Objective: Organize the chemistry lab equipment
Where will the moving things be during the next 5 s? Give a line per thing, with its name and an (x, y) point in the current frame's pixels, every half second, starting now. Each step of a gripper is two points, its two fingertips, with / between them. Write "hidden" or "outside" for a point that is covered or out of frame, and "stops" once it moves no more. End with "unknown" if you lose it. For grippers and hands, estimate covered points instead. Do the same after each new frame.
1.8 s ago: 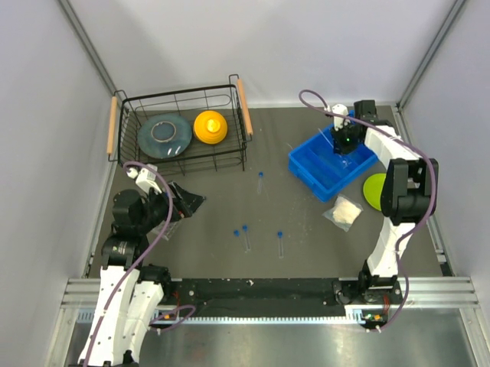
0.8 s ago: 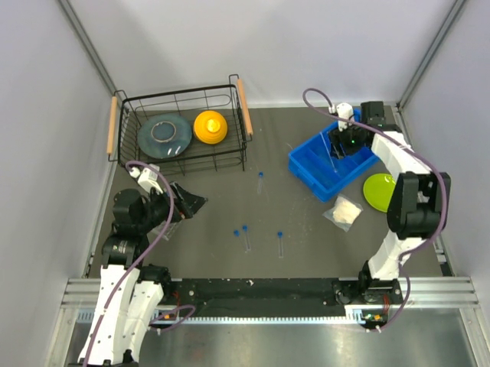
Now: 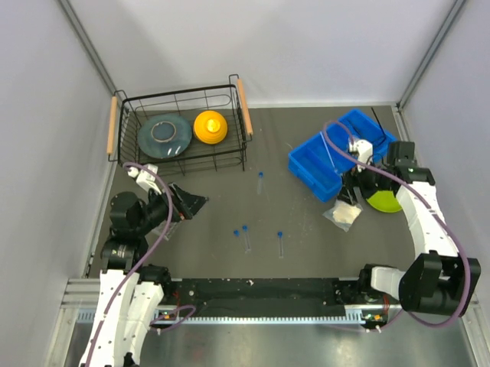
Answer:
clear bag of white material: (344, 212) (343, 212) (343, 206) (336, 190) (326, 172) (328, 177) (327, 177) (325, 177) (322, 179) hidden hidden
robot's left gripper: (192, 199)/(207, 197) (194, 200)/(208, 197) (194, 200)/(209, 197) (194, 199)/(209, 196) (195, 200)/(210, 198) (195, 200)/(210, 198) (196, 201)/(210, 199) (197, 202)/(211, 201) (197, 209)/(212, 204) (176, 221)/(196, 209) (151, 220)/(175, 208)
robot's right gripper: (338, 197)/(353, 185) (342, 219)/(353, 210) (348, 219)/(348, 219) (342, 180)/(342, 180) (332, 172)/(333, 169) (327, 163)/(328, 159) (333, 167)/(336, 162) (330, 182)/(333, 178) (333, 176)/(338, 169) (307, 204)/(311, 190) (301, 206)/(304, 192)

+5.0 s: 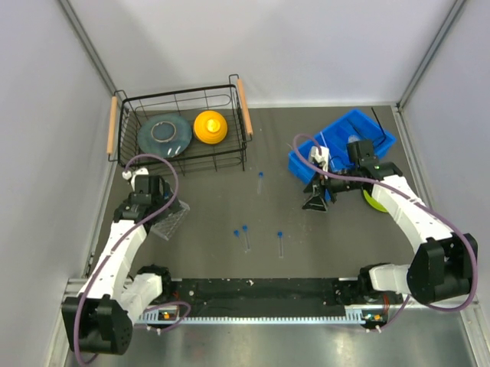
clear test tube rack: (168, 219) (168, 219) (168, 219) (168, 219) (168, 219) (168, 219) (175, 218) (181, 219) stops
blue-capped test tube: (172, 203) hidden hidden hidden (172, 203) hidden hidden hidden hidden (188, 205) hidden
robot's left gripper: (150, 219)/(174, 207) (153, 210)/(178, 202) (160, 206)/(182, 199) (158, 212)/(180, 203) (158, 214)/(179, 203) (154, 210)/(173, 199) (165, 208)/(179, 199) (176, 208)/(190, 200) (171, 207)/(190, 196) (155, 186)/(179, 178) (166, 188)/(189, 188)
robot's right gripper: (301, 206)/(303, 192) (301, 206)/(303, 192) (301, 206)/(303, 192) (301, 206)/(303, 192) (301, 207)/(303, 192) (301, 207)/(303, 193) (301, 208)/(303, 194) (301, 209)/(303, 194) (301, 210)/(303, 195) (304, 211)/(306, 196) (309, 215)/(308, 189)

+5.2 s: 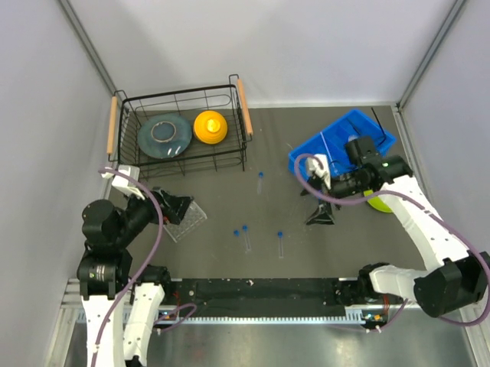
blue-capped test tube: (280, 244) (280, 244) (280, 244) (280, 244) (280, 244) (280, 245) (280, 245) (276, 238) (267, 231) (263, 235) (263, 237)
robot's left gripper: (169, 191)/(191, 194) (180, 206)/(199, 206) (179, 218)/(199, 218) (177, 222)/(197, 221) (177, 219)/(197, 217) (177, 220)/(197, 219) (178, 221)/(198, 220) (197, 228)/(207, 222) (207, 227)/(210, 217) (229, 236)/(239, 228) (243, 227)/(251, 220)
robot's right gripper: (304, 222)/(301, 195) (292, 251)/(279, 224) (284, 250)/(269, 229) (274, 245)/(266, 227) (276, 242)/(286, 229) (271, 247)/(280, 238) (275, 242)/(277, 239) (274, 232)/(274, 232) (262, 228)/(263, 228) (258, 231)/(258, 231) (258, 232)/(258, 232)

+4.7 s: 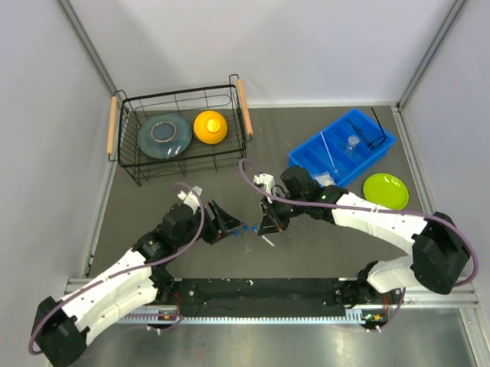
blue-capped test tube: (263, 236) (263, 237) (263, 236) (263, 235) (262, 232) (260, 230) (256, 232) (251, 233) (240, 229) hidden hidden
robot's left gripper: (233, 230)/(243, 223) (247, 226)/(254, 221) (252, 229)/(257, 225) (254, 228)/(255, 227) (250, 223)/(251, 222) (247, 228)/(254, 221) (252, 231)/(257, 227) (255, 229)/(257, 228) (230, 222)/(231, 221) (170, 208)/(173, 207) (173, 200)/(175, 199)
robot's right gripper: (258, 232)/(258, 232) (258, 232)/(258, 232) (258, 232)/(258, 231) (259, 231)/(259, 230) (258, 233)/(259, 230) (258, 233)/(259, 232) (259, 236)/(259, 235) (259, 237)/(259, 236) (268, 229)/(272, 208) (289, 217)/(292, 196) (290, 221)/(291, 200)

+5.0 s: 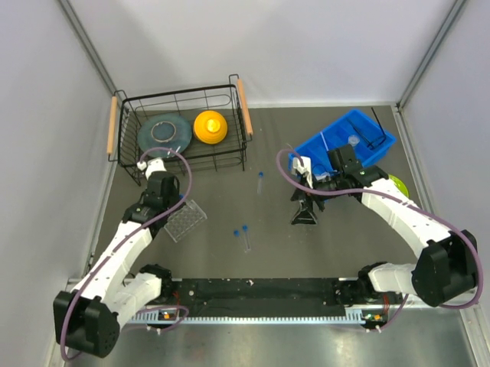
blue-capped test tube: (260, 183) (260, 183) (260, 183) (260, 183) (260, 183) (260, 183) hidden hidden hidden hidden (246, 216)
robot's left gripper: (174, 199)/(177, 199) (176, 199)/(178, 198) (176, 202)/(180, 200) (171, 203)/(183, 199) (151, 204)/(176, 193) (150, 214)/(173, 203) (151, 214)/(175, 204) (152, 213)/(175, 204) (167, 213)/(187, 205) (211, 218)/(219, 208) (227, 225)/(237, 213)
robot's right gripper: (290, 221)/(291, 200) (291, 222)/(291, 200) (290, 222)/(291, 201) (290, 222)/(291, 201) (278, 218)/(284, 199) (253, 191)/(270, 181) (255, 182)/(264, 178) (257, 185)/(262, 183) (263, 193)/(264, 192) (258, 204)/(259, 203) (247, 215)/(248, 214)

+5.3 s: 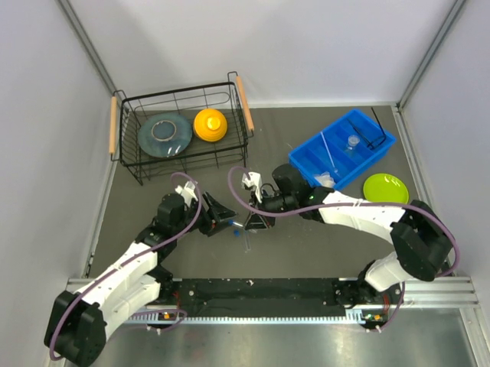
robot's left gripper: (231, 222)/(238, 214) (233, 220)/(238, 213) (235, 221)/(238, 217) (236, 220)/(237, 218) (228, 223)/(229, 222) (177, 211)/(179, 210) (163, 205)/(165, 204) (167, 199)/(169, 198) (169, 200)/(171, 199) (169, 200)/(172, 199) (162, 204)/(175, 198)
robot's right gripper: (244, 227)/(244, 225) (245, 228)/(245, 227) (244, 228)/(245, 227) (244, 228)/(244, 227) (244, 235)/(248, 217) (268, 214)/(269, 190) (271, 221)/(270, 196) (271, 221)/(270, 196) stops

